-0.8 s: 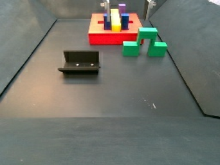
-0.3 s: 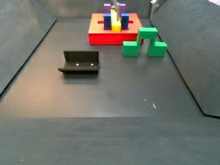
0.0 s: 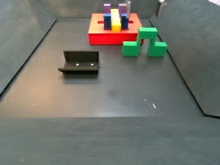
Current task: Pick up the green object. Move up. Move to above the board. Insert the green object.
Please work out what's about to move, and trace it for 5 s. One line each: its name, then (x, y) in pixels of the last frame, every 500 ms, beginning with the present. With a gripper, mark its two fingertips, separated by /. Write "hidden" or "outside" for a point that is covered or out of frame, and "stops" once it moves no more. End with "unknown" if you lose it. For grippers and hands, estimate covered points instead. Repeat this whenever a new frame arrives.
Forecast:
green arch-shaped block: (145, 43) (145, 43) (145, 43) (145, 43) (145, 43) (145, 43) (146, 42) (148, 42) (148, 41) (147, 38) (152, 18)
gripper: (128, 16)/(155, 16) (133, 15)/(158, 16) (136, 24)/(160, 24) (137, 28)/(161, 28) (136, 32)/(159, 33) (137, 35)/(159, 35) (143, 36)/(153, 36) (143, 35)/(153, 35) (143, 34)/(153, 34) (142, 33)/(152, 33) (144, 12)/(155, 12)

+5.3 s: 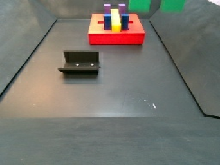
green arch-shaped block: (157, 1) hidden hidden hidden hidden hidden hidden (116, 6) (115, 8) (116, 11) (116, 14)
gripper: outside outside outside outside outside outside outside outside outside (110, 2)/(119, 2) (110, 6)/(118, 6)

